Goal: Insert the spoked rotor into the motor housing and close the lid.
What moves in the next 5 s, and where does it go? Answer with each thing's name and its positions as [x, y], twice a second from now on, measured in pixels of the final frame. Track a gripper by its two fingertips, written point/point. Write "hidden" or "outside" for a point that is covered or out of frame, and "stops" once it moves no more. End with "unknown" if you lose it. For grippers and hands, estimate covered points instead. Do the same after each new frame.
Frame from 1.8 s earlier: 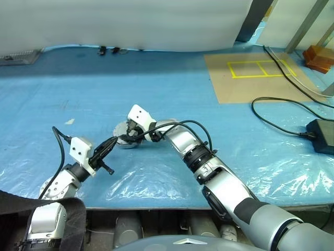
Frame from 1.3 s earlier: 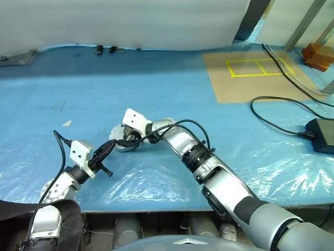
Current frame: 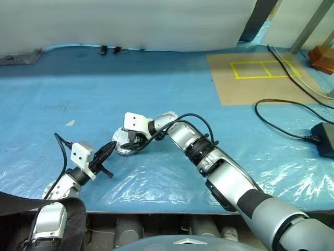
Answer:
left gripper: [115, 141]/[116, 143] [109, 134]/[111, 136] [109, 135]/[110, 137] [111, 134]/[112, 136] [111, 135]/[113, 137] stops

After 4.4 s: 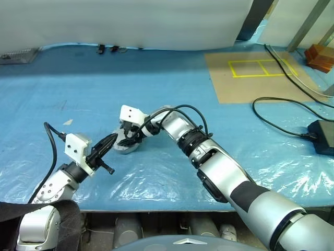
left gripper: [116, 133]/[118, 134] [114, 134]/[116, 136] [118, 132]/[120, 134] [122, 131]/[123, 133] [124, 132]/[125, 133] [125, 132]/[126, 133] [126, 133]/[127, 134] [131, 134]/[133, 135] [129, 134]/[130, 136] stops
right gripper: [117, 144]/[120, 128] [118, 143]/[122, 127] [119, 143]/[123, 127] [120, 143]/[125, 126] [122, 142]/[128, 124] [126, 131]/[128, 125] [126, 132]/[127, 129] [126, 130]/[128, 128] [135, 118]/[136, 116] [141, 131]/[143, 130] [134, 138]/[137, 139]

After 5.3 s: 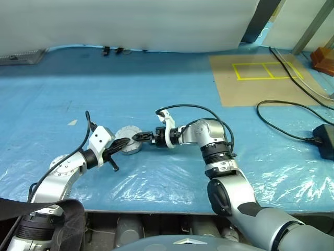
round silver lid: [128, 138] [128, 138] [127, 138] [124, 138] [123, 131] [115, 97] [119, 98] [115, 101] [115, 102] [119, 101] [121, 99]
round silver motor housing: [129, 142] [129, 142] [128, 141] [125, 141] [124, 135] [116, 101] [120, 102] [116, 104] [116, 105] [119, 104] [122, 102]
left gripper: [129, 138]/[130, 140] [126, 136]/[127, 138] [121, 134]/[122, 135] [115, 131]/[116, 133] [107, 134]/[109, 136] [106, 120]/[108, 122] [108, 107]/[109, 111] [116, 100]/[117, 109] [117, 97]/[119, 107] [115, 98]/[116, 108] [114, 97]/[116, 107]
right gripper: [131, 138]/[135, 139] [130, 134]/[139, 139] [129, 131]/[141, 138] [131, 131]/[136, 135] [131, 124]/[137, 131] [127, 94]/[131, 101] [129, 95]/[134, 102] [126, 97]/[132, 105] [126, 98]/[131, 105] [129, 95]/[134, 103] [130, 86]/[137, 97]

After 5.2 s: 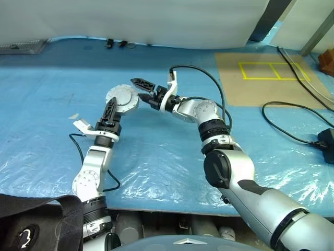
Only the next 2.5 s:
round silver lid: [122, 97] [86, 97] [84, 105] [83, 110] [84, 110] [82, 111]
round silver motor housing: [123, 101] [87, 100] [85, 108] [84, 113] [85, 113] [83, 114]
left gripper: [114, 97]/[116, 106] [79, 97]/[81, 106] [73, 101]/[77, 112] [72, 102]/[83, 118] [108, 104]/[127, 111] [126, 123]/[142, 136]
right gripper: [130, 79]/[138, 94] [133, 84]/[137, 89] [130, 85]/[133, 90] [133, 92]/[138, 94] [157, 118]/[169, 108] [163, 139]/[172, 121]

